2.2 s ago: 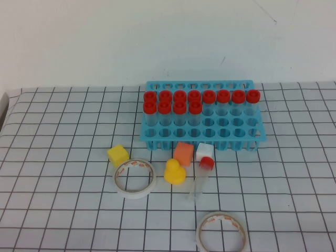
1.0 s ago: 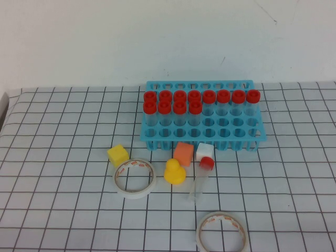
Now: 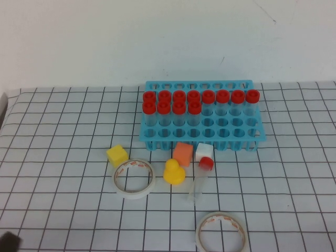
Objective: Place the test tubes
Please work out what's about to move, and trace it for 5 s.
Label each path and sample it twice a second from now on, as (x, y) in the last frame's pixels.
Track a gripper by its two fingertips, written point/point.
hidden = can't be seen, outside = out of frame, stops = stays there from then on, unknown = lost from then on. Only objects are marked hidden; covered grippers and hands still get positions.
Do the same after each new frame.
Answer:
clear test tube with red cap: (201, 179) (201, 179) (201, 179) (201, 179) (201, 179) (203, 173) (207, 164) (201, 152) (188, 139) (176, 127) (194, 146)
left gripper: (20, 240)/(9, 233) (48, 234)/(68, 194) (131, 214)/(142, 206) (181, 205)/(198, 203) (195, 197)/(217, 200) (196, 193)/(218, 197) (191, 187)/(213, 193) (184, 176)/(207, 182) (177, 160)/(199, 167) (169, 145)/(192, 152) (185, 162)/(208, 171)

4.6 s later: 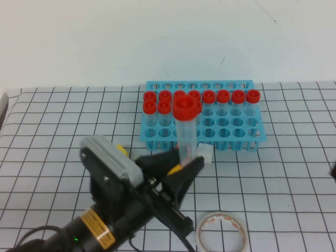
clear test tube with red cap: (187, 134) (196, 149) (204, 160) (205, 158) (210, 154) (208, 152) (207, 151) (207, 151) (216, 141) (254, 123) (275, 130)
left gripper: (178, 151)/(202, 160) (187, 165)/(209, 174) (194, 176)/(215, 187) (194, 177)/(213, 187) (197, 172)/(217, 184) (195, 171)/(215, 182) (194, 170)/(214, 180) (194, 170)/(214, 180) (194, 165)/(216, 181) (157, 174)/(172, 186) (88, 208)/(96, 215)
right gripper: (331, 174)/(335, 164) (248, 161)/(255, 140) (182, 150)/(191, 119) (181, 143)/(194, 114) (183, 138)/(201, 106) (185, 133)/(204, 102) (188, 140)/(205, 114) (191, 140)/(204, 123) (201, 127)/(214, 113) (240, 111)/(255, 96) (260, 119)/(277, 102)

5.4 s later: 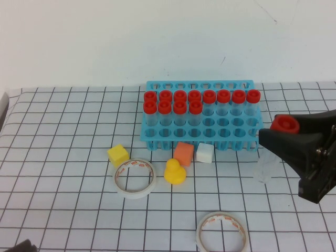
clear test tube with red cap: (274, 149) (275, 148) (276, 146) (254, 128) (231, 109) (213, 95) (212, 100) (211, 105) (213, 107) (213, 109) (211, 113)
right gripper: (259, 137)/(275, 120) (260, 136)/(275, 120) (260, 134)/(275, 120) (240, 116)/(254, 107) (219, 98)/(233, 93) (202, 85)/(216, 83) (201, 91)/(215, 89) (200, 95)/(215, 93) (203, 96)/(217, 94) (204, 100)/(218, 98) (203, 104)/(223, 100)

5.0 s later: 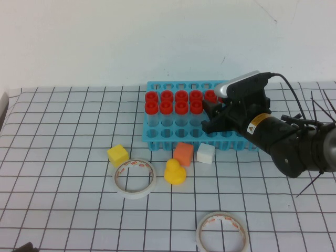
right gripper: (203, 104)/(223, 100) (245, 76)/(264, 74) outside outside outside outside outside outside outside outside outside

